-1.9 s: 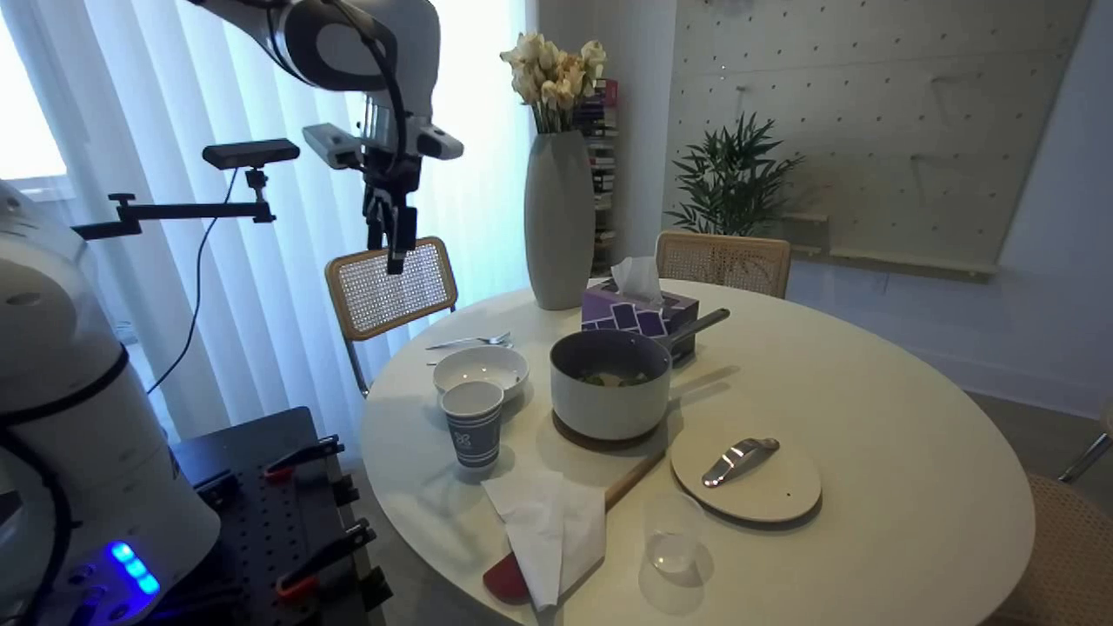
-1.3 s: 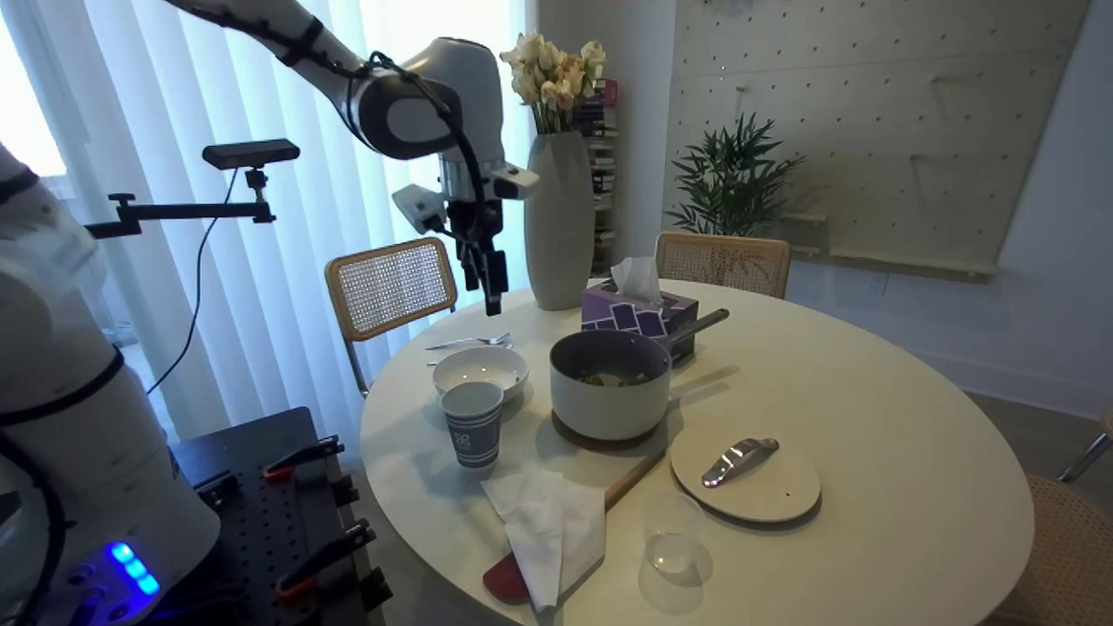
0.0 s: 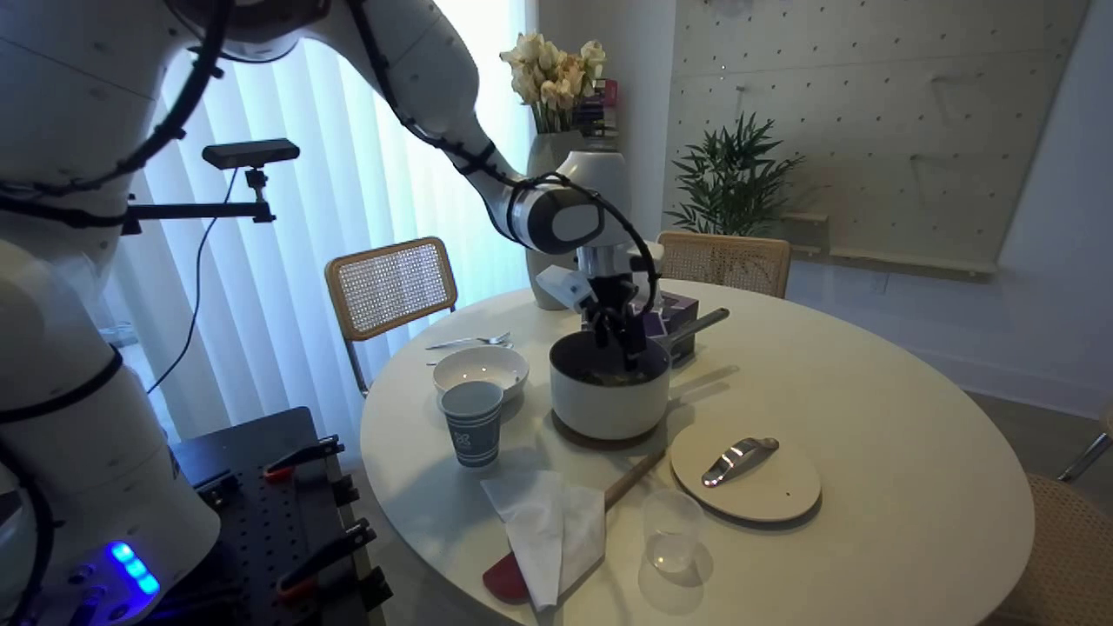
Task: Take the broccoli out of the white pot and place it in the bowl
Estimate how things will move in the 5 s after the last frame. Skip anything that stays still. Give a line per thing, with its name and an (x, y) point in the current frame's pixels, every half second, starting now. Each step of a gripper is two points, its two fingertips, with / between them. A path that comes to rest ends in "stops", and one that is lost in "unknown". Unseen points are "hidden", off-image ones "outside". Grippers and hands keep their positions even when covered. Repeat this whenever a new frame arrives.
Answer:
gripper: (631, 367)/(603, 346) (643, 373)/(620, 356) (648, 374)/(620, 355) (645, 373)/(617, 353) (631, 370)/(603, 351) (639, 385)/(611, 365) (637, 391)/(609, 373) (646, 393)/(617, 377) (654, 394)/(634, 383) (653, 387)/(644, 382) (650, 365)/(640, 361)

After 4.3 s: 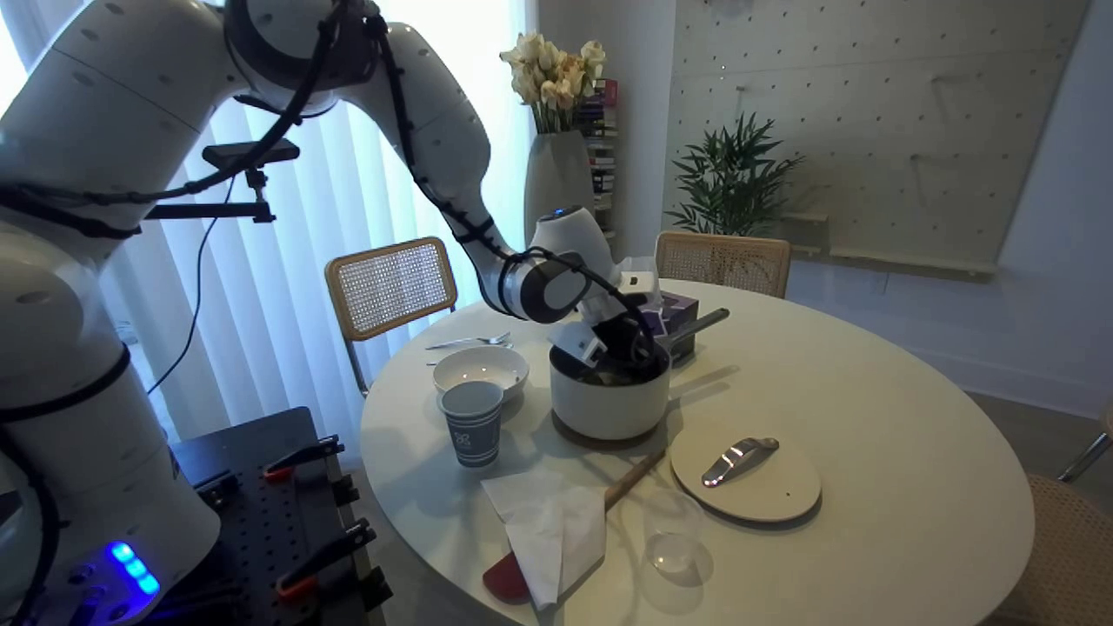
green broccoli floret: (633, 379) (629, 371) (610, 342) (579, 307) (535, 292) (495, 285) (473, 311) (460, 332) (461, 351) (468, 379) (472, 379)
gripper: (653, 389)/(642, 383) (653, 382)/(644, 377) (638, 339)/(629, 335) (600, 304)/(592, 300) (551, 278)/(543, 273) (507, 293)/(500, 286) (478, 325)/(473, 318) (471, 343)/(466, 336) (475, 356)/(470, 349) (482, 363)/(469, 350) (494, 341)/(475, 324)

